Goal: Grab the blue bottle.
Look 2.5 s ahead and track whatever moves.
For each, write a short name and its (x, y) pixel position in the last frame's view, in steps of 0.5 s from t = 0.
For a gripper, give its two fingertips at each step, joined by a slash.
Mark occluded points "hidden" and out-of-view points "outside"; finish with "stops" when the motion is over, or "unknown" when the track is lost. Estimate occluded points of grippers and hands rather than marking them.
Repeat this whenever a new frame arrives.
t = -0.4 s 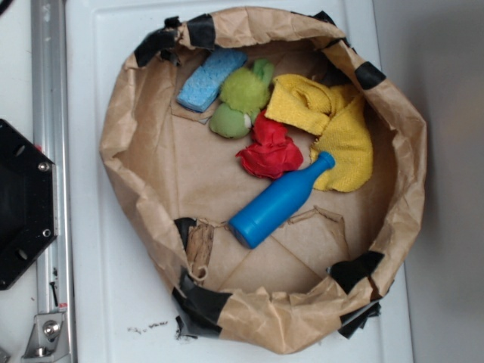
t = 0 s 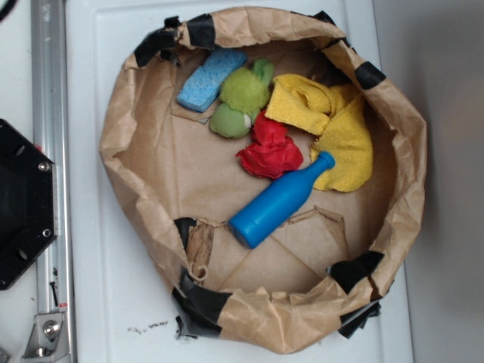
blue plastic bottle: (278, 203) (278, 203) (278, 203) (280, 202) (287, 176) (298, 131)
black robot gripper: outside outside outside (267, 180)/(292, 217) (276, 159)/(293, 196) (282, 111)/(287, 155)

